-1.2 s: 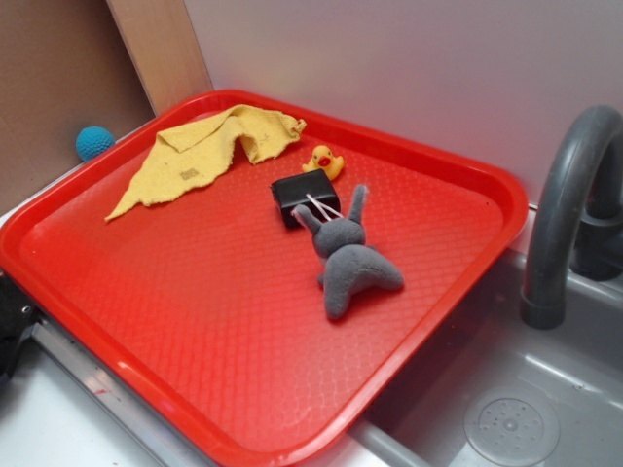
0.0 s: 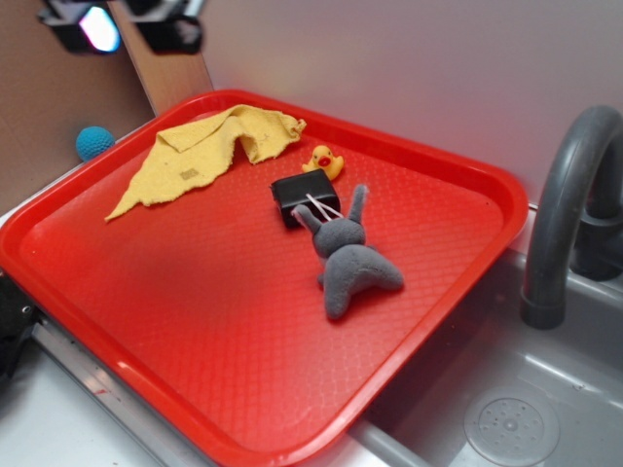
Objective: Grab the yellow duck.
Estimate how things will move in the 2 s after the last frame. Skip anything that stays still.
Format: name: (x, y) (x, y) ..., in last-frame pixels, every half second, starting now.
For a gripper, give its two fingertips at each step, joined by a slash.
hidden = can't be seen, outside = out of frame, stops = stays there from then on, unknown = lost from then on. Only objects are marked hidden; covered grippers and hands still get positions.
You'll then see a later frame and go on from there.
yellow rubber duck: (323, 162) (323, 162) (317, 159) (300, 151) (283, 142)
robot's right gripper: (113, 53)/(180, 49) (230, 99)/(292, 84) (277, 156)/(336, 155) (303, 169)/(359, 169) (278, 152)/(320, 155)

